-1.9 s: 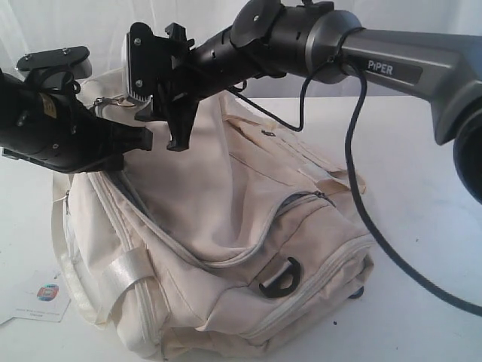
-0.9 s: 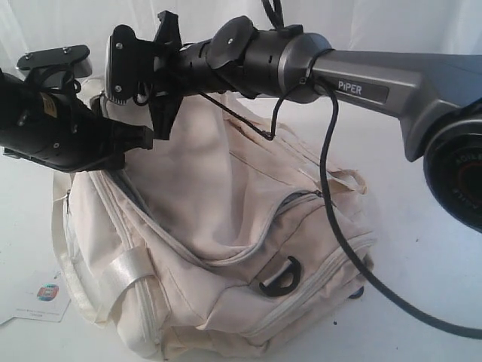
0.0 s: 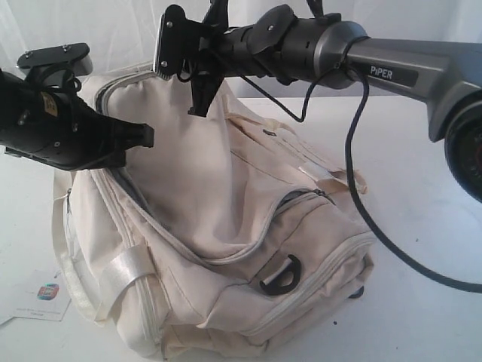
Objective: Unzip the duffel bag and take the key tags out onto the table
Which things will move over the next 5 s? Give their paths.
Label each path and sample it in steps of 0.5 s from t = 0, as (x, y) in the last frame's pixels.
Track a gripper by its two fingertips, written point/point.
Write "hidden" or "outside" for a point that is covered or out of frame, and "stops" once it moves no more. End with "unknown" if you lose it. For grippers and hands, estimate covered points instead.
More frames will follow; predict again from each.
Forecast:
robot's left gripper: (120, 159)/(126, 158) (111, 154)/(116, 153) (103, 151)/(109, 150) (104, 150)/(109, 149) (95, 147)/(117, 143) (72, 114)/(126, 109) (4, 140)/(38, 150) (0, 211)/(4, 212) (22, 226)/(25, 228) (29, 226)/(32, 227) (30, 225)/(33, 227)
robot's right gripper: (181, 63)/(181, 61) (190, 69)/(190, 68) (218, 54)/(219, 53) (252, 63)/(253, 63) (247, 69)/(270, 53) (229, 75)/(247, 60) (211, 107)/(223, 98) (219, 177)/(219, 177) (213, 254)/(217, 205) (208, 259)/(215, 227) (222, 175)/(223, 173)

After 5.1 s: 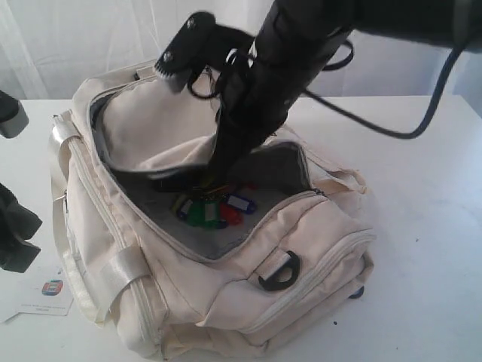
robot's right gripper: (229, 142)/(230, 140) (331, 60)/(333, 59) (360, 124)/(362, 123) (348, 119)/(382, 103) (220, 57)/(241, 32) (198, 148)/(216, 103) (217, 129)/(226, 114) (283, 55)/(284, 54) (295, 102)/(309, 92) (319, 27)/(355, 7) (289, 48)/(289, 48)

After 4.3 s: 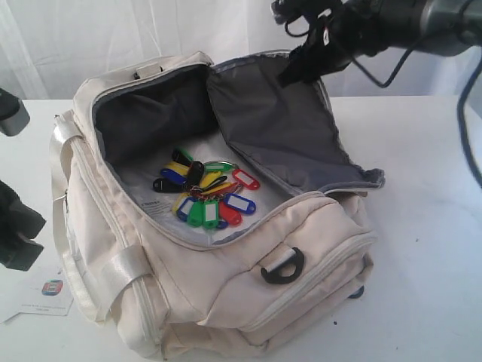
ring of colourful key tags: (206, 190) (206, 190) (206, 190) (206, 190) (207, 189) (199, 163) (193, 162) (195, 156) (200, 147) (245, 100) (372, 132)
robot's left gripper: (34, 224)/(37, 225) (38, 217)/(41, 218) (12, 235)/(15, 237) (2, 246)/(5, 248) stops
robot's right gripper: (297, 74)/(325, 55) outside (224, 124)/(224, 124) (204, 212)/(214, 175) (206, 199)/(210, 189) (198, 145)/(202, 137) (195, 138)/(198, 133) (204, 102)/(207, 97) (207, 113)/(210, 109) (264, 56)/(268, 51) (408, 69)/(413, 64)

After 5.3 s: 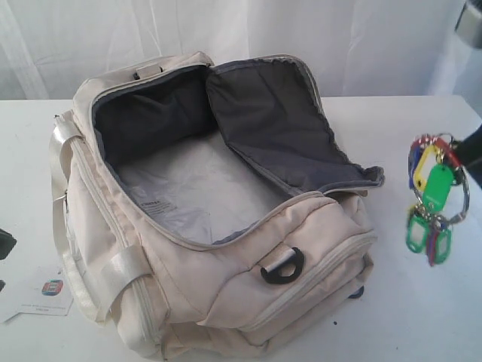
ring of colourful key tags: (437, 196) (405, 232) (399, 226) (403, 229) (407, 232) stops
robot's left gripper: (4, 244)/(7, 246) (4, 244)/(7, 246) (4, 244)/(7, 246) (4, 244)/(7, 246) (5, 245)/(8, 246) outside outside outside outside outside outside
robot's right gripper: (462, 157)/(468, 153) (426, 204)/(431, 201) (398, 215)/(403, 213) (393, 238)/(409, 231) (413, 180)/(426, 176) (440, 143)/(440, 143) (457, 148)/(457, 148) stops

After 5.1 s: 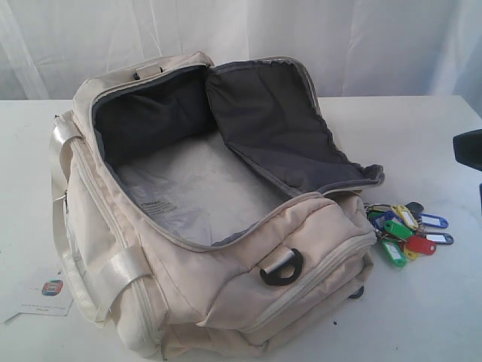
robot's right gripper: (457, 149)/(457, 149) (457, 149)/(457, 149) (457, 149)/(457, 149) (455, 149)/(456, 149) outside outside outside outside outside stops

